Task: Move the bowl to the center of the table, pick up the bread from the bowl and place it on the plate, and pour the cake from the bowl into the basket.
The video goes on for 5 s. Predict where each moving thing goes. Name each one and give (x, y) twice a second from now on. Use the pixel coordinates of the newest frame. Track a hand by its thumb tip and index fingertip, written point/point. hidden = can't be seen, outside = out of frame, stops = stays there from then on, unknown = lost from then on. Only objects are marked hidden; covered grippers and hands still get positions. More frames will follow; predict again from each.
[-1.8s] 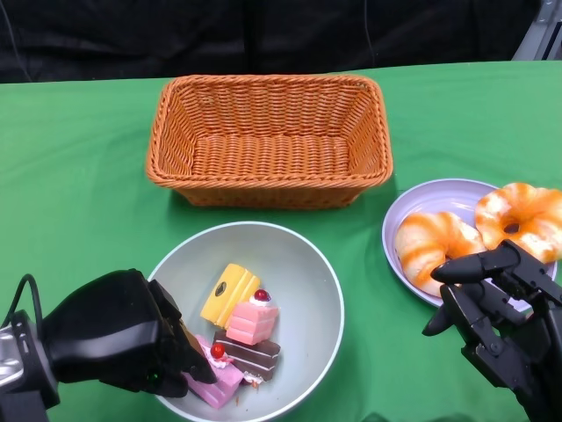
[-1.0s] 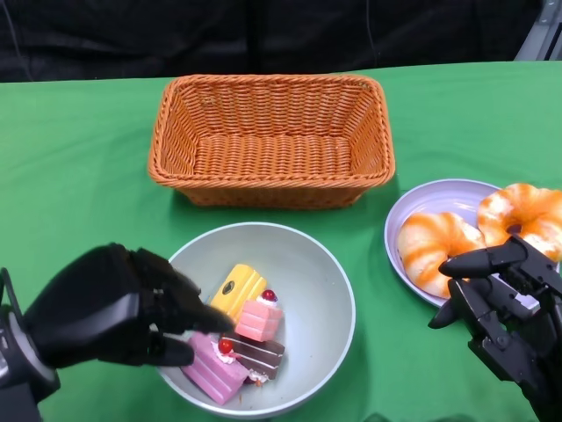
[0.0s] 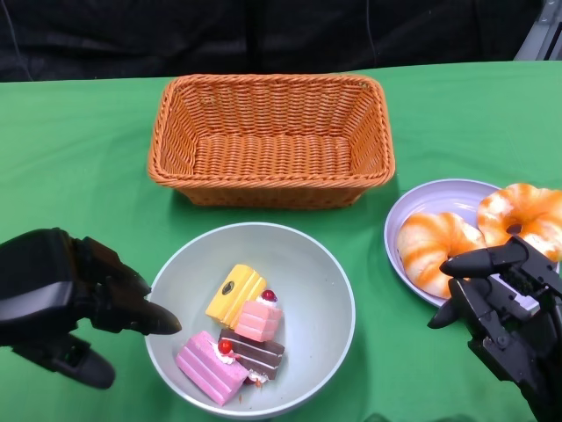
pale blue bowl: (250, 321) (250, 321) (250, 321) (250, 321) (250, 321) (256, 317) (259, 312) (258, 311) (251, 314) (261, 302) (267, 240)
yellow cake slice: (236, 295) (236, 295) (236, 295) (236, 295) (237, 296) (241, 294) (248, 289) (245, 289) (239, 292) (246, 289) (253, 237)
salmon pink cake slice: (259, 318) (259, 318) (259, 318) (259, 318) (262, 317) (266, 314) (274, 307) (272, 307) (266, 309) (275, 298) (283, 237)
chocolate cake slice: (251, 356) (251, 356) (251, 356) (251, 356) (255, 355) (260, 351) (270, 346) (269, 345) (262, 347) (273, 338) (284, 272)
magenta cake slice: (212, 367) (212, 367) (212, 367) (212, 367) (220, 369) (227, 362) (242, 348) (235, 362) (230, 364) (246, 352) (246, 291)
left robot hand: (111, 380)/(178, 328) (121, 403)/(197, 342) (146, 401)/(205, 367) (159, 402)/(212, 377) (174, 404)/(219, 383) (180, 399)/(227, 376) (181, 406)/(255, 357) (184, 399)/(227, 386) (185, 396)/(207, 391) (201, 381)/(222, 365) (216, 330)/(225, 303)

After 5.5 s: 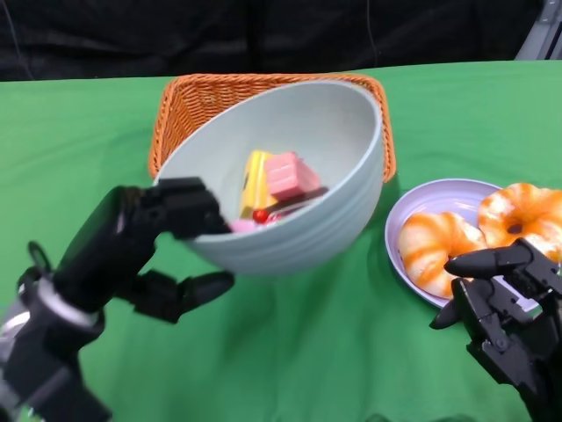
pale blue bowl: (272, 178) (321, 120) (330, 69) (312, 47) (307, 56) (302, 65) (294, 67) (296, 65) (297, 62) (290, 122) (288, 219)
yellow cake slice: (260, 185) hidden hidden hidden hidden (289, 158) (282, 163) (282, 163) (282, 162) hidden (282, 162)
salmon pink cake slice: (292, 177) (320, 113) hidden hidden hidden hidden (263, 159) (245, 160) (227, 161) hidden (220, 162)
chocolate cake slice: (294, 207) hidden hidden hidden hidden hidden hidden hidden (228, 148) hidden (228, 148)
magenta cake slice: (246, 231) hidden hidden hidden hidden hidden hidden hidden (193, 141) stops
left robot hand: (232, 280)/(227, 241) (284, 202)/(271, 141) (317, 135)/(283, 70) (318, 75)/(268, 22) (301, 52)/(255, 31) (284, 29)/(241, 40) (266, 32)/(231, 46) (274, 46)/(233, 45) (282, 60)/(236, 44) (266, 167)/(256, 113) (229, 287)/(252, 234)
right robot hand: (432, 326)/(446, 267) (417, 339)/(423, 282) (415, 343)/(420, 286) (418, 345)/(421, 288) (418, 349)/(421, 292) (417, 354)/(421, 297) stops

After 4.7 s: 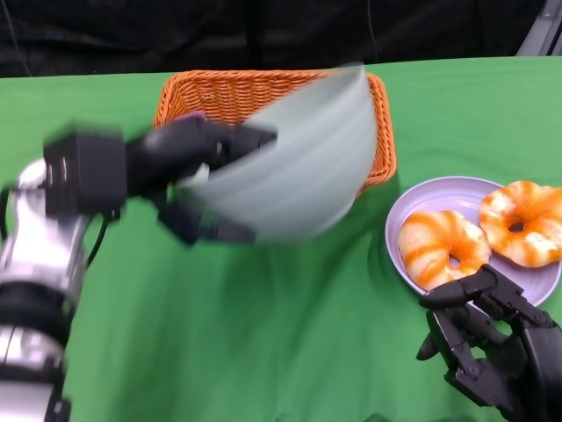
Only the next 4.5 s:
pale blue bowl: (284, 162) (280, 247) (236, 284) (215, 283) stops
left robot hand: (254, 235)/(269, 158) (212, 316)/(238, 274) (175, 360)/(199, 339) (159, 363)/(182, 357) (163, 367)/(205, 333) (191, 384)/(240, 258) (195, 315)/(231, 320) (194, 328)/(210, 367) (185, 339)/(197, 379) (157, 373)/(171, 404)
right robot hand: (418, 358)/(421, 301) (420, 355)/(424, 299) (422, 356)/(425, 299) (422, 354)/(427, 297) (422, 355)/(426, 298) (420, 357)/(423, 300) (414, 363)/(414, 306) (410, 366)/(402, 320) (411, 382)/(401, 342) (429, 409)/(420, 376)

